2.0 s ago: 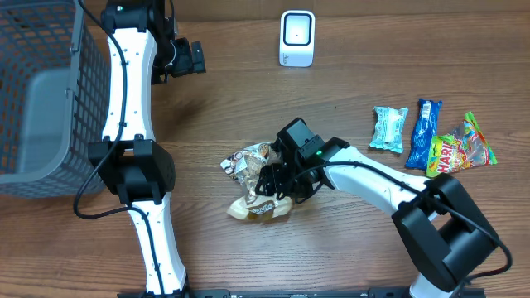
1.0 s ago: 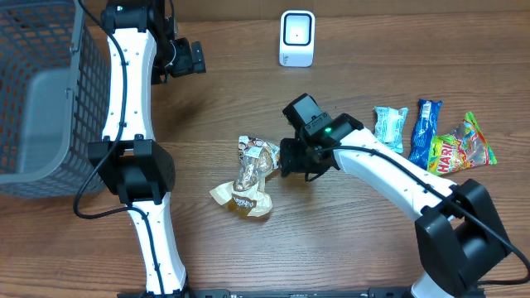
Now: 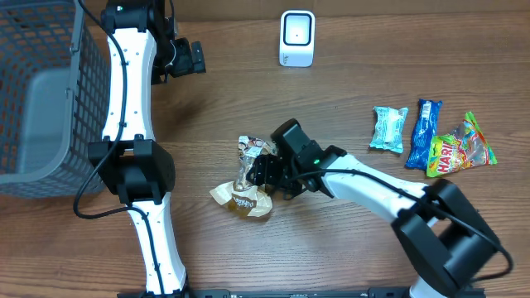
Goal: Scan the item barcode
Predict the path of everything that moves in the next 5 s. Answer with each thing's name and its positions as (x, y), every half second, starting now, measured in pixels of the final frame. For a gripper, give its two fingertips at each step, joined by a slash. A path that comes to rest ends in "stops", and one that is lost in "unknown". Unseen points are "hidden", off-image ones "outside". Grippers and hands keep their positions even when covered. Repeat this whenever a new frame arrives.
brown and cream snack pouch: (249, 176) (258, 177) (316, 156) (333, 137) (305, 135) (293, 137) (293, 141) (293, 142) (291, 141) (286, 138) (282, 137)
robot's right gripper: (247, 181)/(269, 186) (257, 186)/(261, 187) (315, 163)/(315, 163) (342, 141)/(342, 141) (316, 143)/(316, 143) (281, 156)/(290, 146) (281, 142)/(317, 127) (304, 134)/(338, 150) (306, 145)/(332, 166) (291, 137)/(310, 151) (292, 147)/(295, 149)

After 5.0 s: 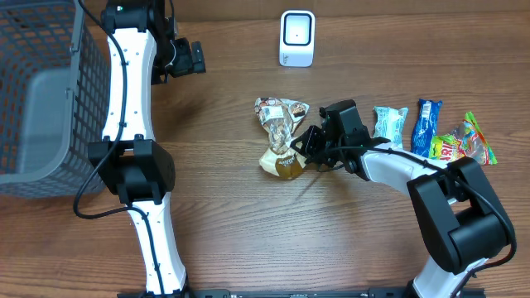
brown and cream snack pouch: (282, 137) (280, 134) (287, 125) (307, 94) (321, 31) (328, 26) (324, 27) (318, 25) (305, 27) (283, 48) (311, 59)
robot's right gripper: (292, 147)/(295, 149) (294, 138)/(294, 138) (304, 130)/(304, 130) (325, 101)/(325, 101) (330, 41)/(330, 41) (336, 22)/(336, 22) (324, 15)/(324, 15) (316, 6)/(316, 6) (310, 6)/(310, 6) (312, 8)/(312, 8) (309, 41)/(309, 41)

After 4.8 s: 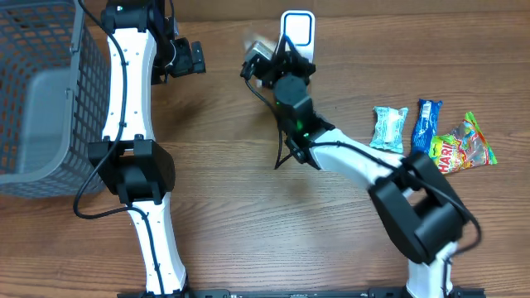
brown and cream snack pouch: (271, 60) (371, 56) (423, 104) (451, 133) stops
robot's right gripper: (287, 42)/(287, 42) (424, 51)/(424, 51) (527, 117)/(527, 117) (475, 114)/(489, 132) (466, 105)/(498, 124) (423, 142)/(460, 157) (423, 141)/(462, 154) (393, 131)/(440, 121) (393, 156)/(442, 146) (392, 168)/(438, 163) (393, 170)/(440, 166)

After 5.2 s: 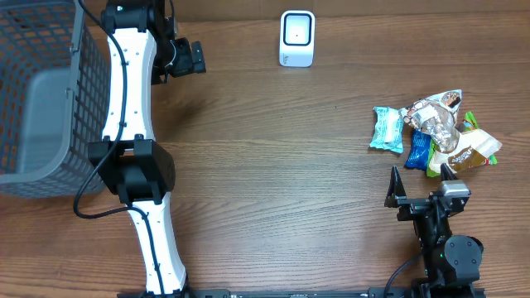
robot's left gripper: (165, 82)/(202, 71) (165, 82)/(202, 71) (165, 82)/(202, 71) (192, 67)/(236, 63) (149, 70)/(201, 80) (149, 147)/(198, 158) (161, 169)/(206, 180) stops

